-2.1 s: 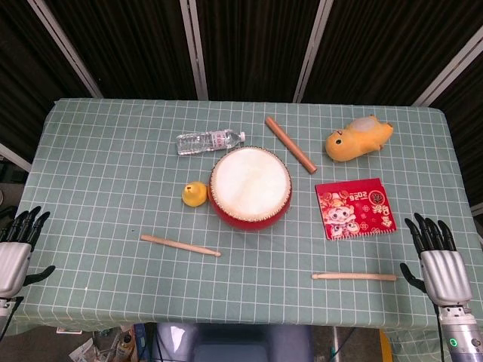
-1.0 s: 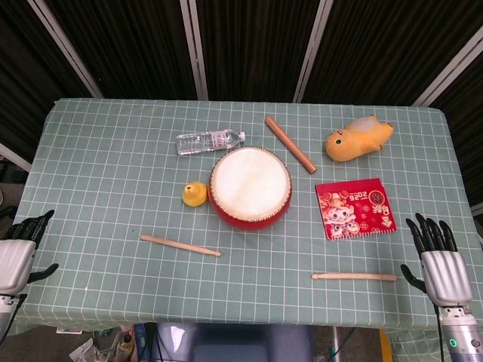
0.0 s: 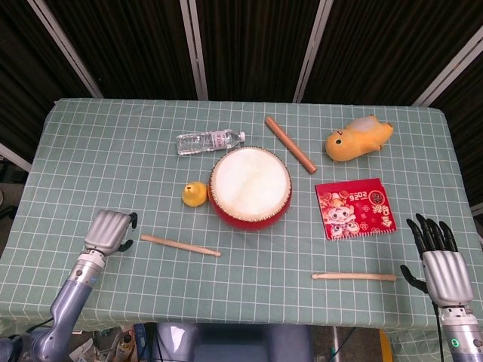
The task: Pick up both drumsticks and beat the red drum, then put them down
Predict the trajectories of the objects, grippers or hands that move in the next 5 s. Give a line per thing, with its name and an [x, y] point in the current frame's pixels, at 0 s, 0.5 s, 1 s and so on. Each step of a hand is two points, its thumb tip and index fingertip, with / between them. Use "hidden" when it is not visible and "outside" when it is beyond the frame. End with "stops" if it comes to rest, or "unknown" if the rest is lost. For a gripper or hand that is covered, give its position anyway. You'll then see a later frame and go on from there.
light wooden drumstick: [180, 245] [180, 245] [181, 245] [178, 239] [150, 226] [138, 225] stops
left robot hand: [132, 241]/[134, 227] [154, 244]/[157, 230] [161, 242]/[163, 235] [156, 238]/[158, 231] [125, 228]/[126, 221] [112, 228]/[112, 221] stops
right robot hand: [402, 266]/[408, 219] [401, 266]/[408, 219] [401, 265]/[408, 219] [402, 266]/[409, 219] [398, 268]/[402, 222] [381, 277]/[379, 256] [365, 284]/[365, 268] [365, 280]/[366, 264] [373, 281]/[375, 266] [377, 281]/[379, 268] [375, 281]/[377, 272]

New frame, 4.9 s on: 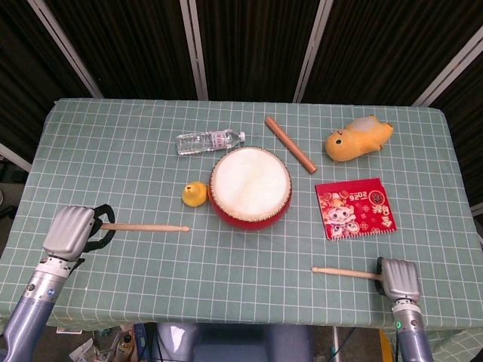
light wooden drumstick: [137, 227] [134, 224] [136, 222] [144, 204] [159, 171] [166, 154] [164, 152] [158, 154] [166, 156] [196, 160] [194, 176]
light wooden drumstick: [354, 274] [343, 273] [343, 256] [363, 224] [336, 207] [308, 197] [286, 181] [291, 176] [307, 174] [321, 174] [336, 176]
left robot hand: [113, 231]/[112, 223] [110, 228]/[109, 220] [112, 225]/[111, 218] [118, 207]/[118, 198] [133, 174]/[133, 165] [140, 157]/[140, 148] [139, 155]/[138, 146] [133, 157]/[133, 148] [141, 159]/[141, 150] [171, 162]/[171, 153] [170, 180]/[171, 171]
right robot hand: [377, 281]/[379, 271] [367, 282]/[369, 273] [368, 269]/[371, 261] [386, 241]/[391, 232] [361, 221]/[365, 212] [333, 208]/[336, 199] [311, 194]/[314, 186] [317, 189]/[319, 180] [332, 186]/[335, 178] [347, 189]/[351, 180] [362, 191]/[366, 182]

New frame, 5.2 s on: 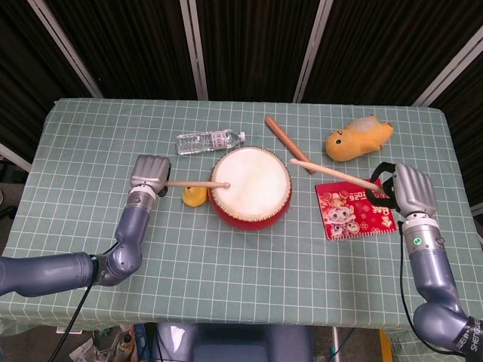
light wooden drumstick: [189, 184] [206, 140] [189, 130] [190, 134] [210, 142] [211, 166] [205, 175] [193, 196] [173, 230] [186, 238] [192, 243]
light wooden drumstick: [343, 176] [328, 173] [301, 186] [312, 186] [329, 172] [352, 173] [361, 179] [357, 207] [352, 250] [357, 252] [355, 256]
left robot hand: [165, 188]/[168, 179] [180, 143]/[180, 134] [164, 133]/[163, 124] [164, 137]/[164, 128] [184, 144]/[184, 135] [187, 167]/[189, 159] [179, 177]/[182, 168] [167, 197]/[169, 189] [148, 232]/[149, 224] [163, 240]/[164, 232] [169, 244]/[172, 231]
right robot hand: [368, 191]/[371, 182] [356, 188]/[360, 179] [326, 198]/[328, 189] [340, 195]/[342, 185] [354, 184]/[358, 176] [377, 187]/[382, 178] [387, 192]/[391, 183] [384, 218]/[388, 209] [379, 256]/[381, 248] [381, 258]/[382, 250] [381, 262]/[382, 250]

